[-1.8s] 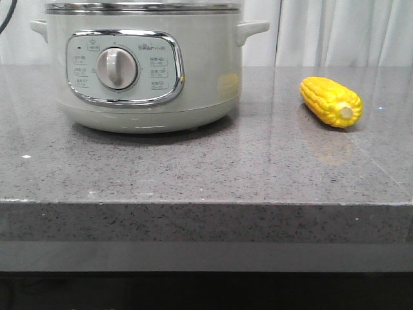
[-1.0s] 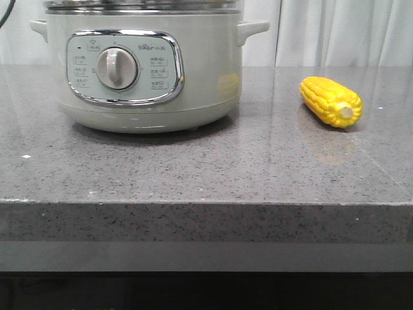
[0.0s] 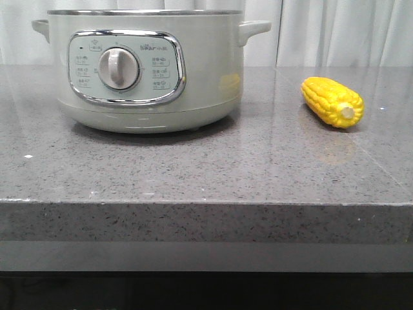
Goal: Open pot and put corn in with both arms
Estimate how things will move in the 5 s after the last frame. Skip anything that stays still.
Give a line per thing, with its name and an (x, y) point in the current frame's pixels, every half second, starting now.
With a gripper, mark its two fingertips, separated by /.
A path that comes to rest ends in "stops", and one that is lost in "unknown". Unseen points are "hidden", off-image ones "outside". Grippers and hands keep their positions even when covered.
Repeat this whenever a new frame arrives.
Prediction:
yellow corn cob: (331, 102) (331, 102) (331, 102) (331, 102) (331, 102) (331, 102) (331, 102) (333, 97) (328, 50) (323, 1) hidden
right gripper: outside outside outside outside (353, 73)/(400, 72) (309, 88)/(353, 86) (305, 101)/(350, 94) (311, 101)/(342, 89) (310, 85)/(340, 73) outside outside

